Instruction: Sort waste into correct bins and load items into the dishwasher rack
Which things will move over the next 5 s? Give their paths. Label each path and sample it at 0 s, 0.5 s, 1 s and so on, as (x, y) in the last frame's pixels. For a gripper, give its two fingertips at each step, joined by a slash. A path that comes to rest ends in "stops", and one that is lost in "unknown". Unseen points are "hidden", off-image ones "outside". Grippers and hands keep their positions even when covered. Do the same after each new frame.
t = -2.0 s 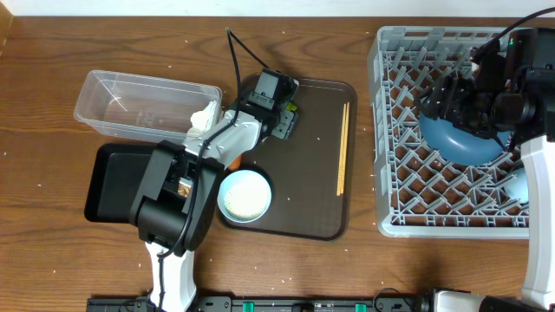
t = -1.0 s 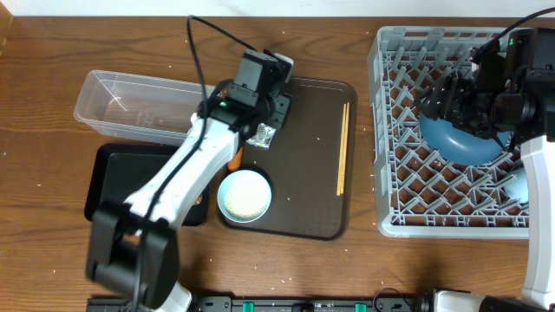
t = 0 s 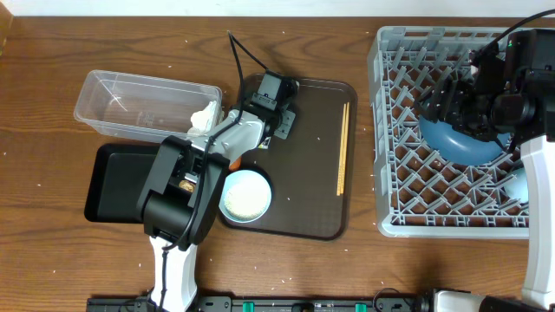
yellow-green foil wrapper: (271, 126) (228, 124) (185, 122) (166, 121) stops
orange carrot: (236, 146) (236, 146) (236, 146) (236, 146) (236, 146) (234, 144) (234, 144) (234, 144) (245, 144) (255, 145) (224, 146)
robot's left gripper: (278, 116)/(279, 117) (254, 92)/(255, 92) (165, 83)/(178, 73) (190, 90)/(209, 84) (241, 143)/(257, 148) (237, 144)/(251, 148) (233, 145)/(248, 149) (232, 146)/(247, 151) (255, 151)/(269, 155) (258, 152)/(269, 155) (233, 130)/(245, 132)

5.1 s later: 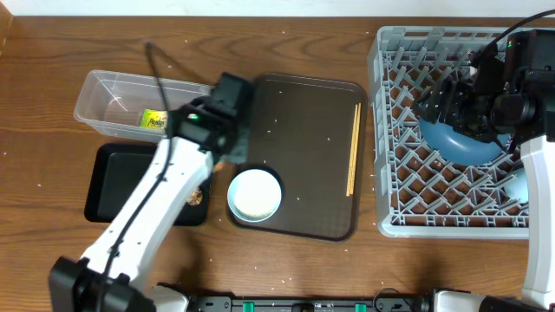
orange carrot: (216, 146) (182, 195) (180, 213) stops
small light blue bowl: (254, 195) (254, 195) (254, 195) (254, 195) (258, 193) hidden (186, 173) (166, 170) (158, 176) stops
white rice: (255, 198) (255, 198) (255, 198) (255, 198) hidden hidden (186, 179) (162, 184) (153, 204) (150, 207) (150, 206)
robot's left gripper: (211, 146)/(225, 147) (171, 183)/(182, 176) (201, 163)/(224, 157) (274, 193)/(289, 200) (280, 202)/(281, 202) (259, 176)/(260, 176) (203, 167)/(204, 167) (167, 161)/(167, 161) (155, 175)/(155, 175) stops

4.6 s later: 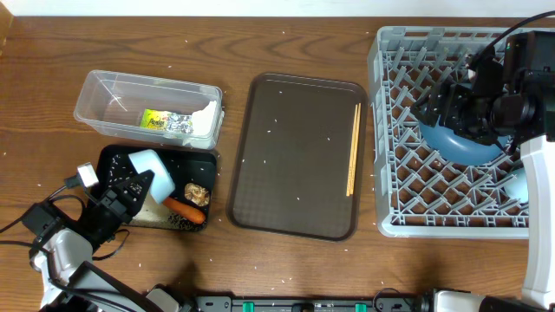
small light blue bowl: (154, 174) (154, 173) (155, 172) (156, 172) (154, 167) (159, 168) (163, 171) (163, 169) (165, 166) (170, 164) (173, 164)
robot's left gripper: (152, 172)/(152, 172) (157, 172)/(157, 172) (159, 172)/(159, 172) (155, 167)/(156, 167) (150, 158)/(150, 158) (156, 161)/(156, 161) (164, 168)/(164, 168) (161, 165)/(161, 165) (160, 160)/(160, 160) (165, 158)/(165, 158) (169, 155)/(169, 155)

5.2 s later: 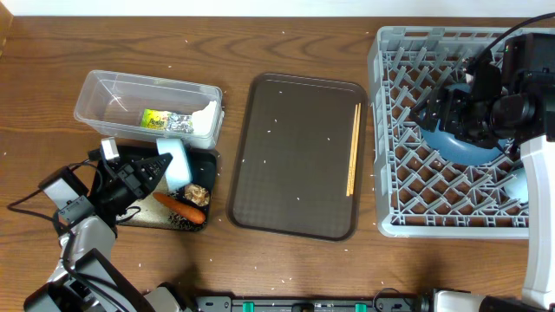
small light blue bowl: (174, 164) (220, 145) (266, 126) (295, 120) (367, 88) (400, 86) (402, 93) (395, 94) (388, 94) stops
robot's left gripper: (171, 155)/(171, 155) (208, 132)/(208, 133) (272, 127)/(273, 127) (299, 115)/(300, 115) (373, 78)/(374, 79) (407, 74)/(408, 74) (404, 77)/(407, 74) (381, 70)/(387, 57) (361, 68)/(368, 53) (323, 83)/(339, 62) (280, 133)/(318, 137)
robot's right gripper: (413, 114)/(449, 126) (413, 111)/(449, 122) (415, 98)/(451, 108) (420, 92)/(455, 103) (476, 86)/(506, 111) (475, 87)/(505, 112) (474, 89)/(504, 115) (473, 91)/(504, 116) (473, 92)/(503, 118) (472, 95)/(503, 121) (468, 99)/(493, 118)

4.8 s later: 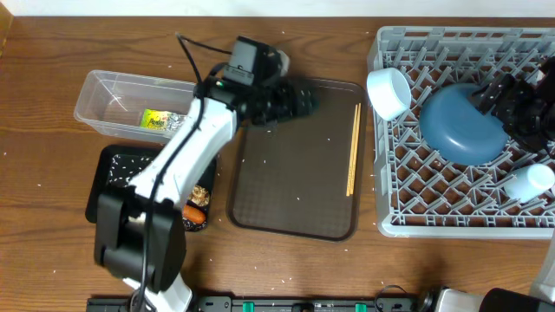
wooden chopstick: (352, 150) (352, 150) (352, 150) (352, 150) (345, 150) (335, 146) (358, 105) (414, 98) (421, 124) (418, 134) (418, 134)
robot's left gripper: (283, 112)/(318, 105) (237, 137)/(278, 142) (156, 135)/(203, 127) stops
robot's right gripper: (471, 96)/(503, 122) (395, 110)/(423, 115) (333, 150)/(351, 152) (336, 156)/(352, 159) (333, 163)/(345, 164) (335, 166)/(335, 166) (348, 119)/(348, 119) (426, 124)/(426, 124) (404, 125)/(419, 125) (328, 140)/(345, 138) (336, 159)/(352, 160)

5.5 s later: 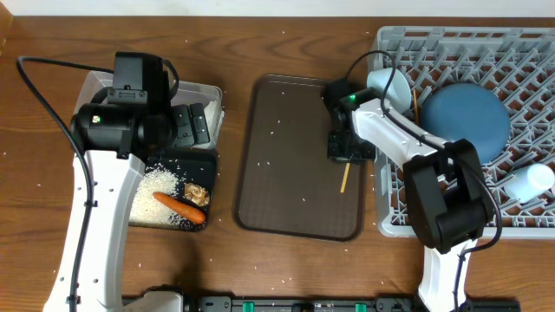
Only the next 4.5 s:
wooden chopstick: (351, 148) (380, 132) (409, 116) (419, 113) (404, 127) stops
robot's right gripper: (345, 161)/(350, 161) (340, 158)/(340, 158) (429, 111)/(429, 111) (414, 123)/(427, 124) (408, 107)/(440, 108) (396, 115)/(444, 109) (388, 137)/(434, 121) (394, 187)/(444, 147) (375, 201)/(419, 176) (374, 194)/(418, 172)

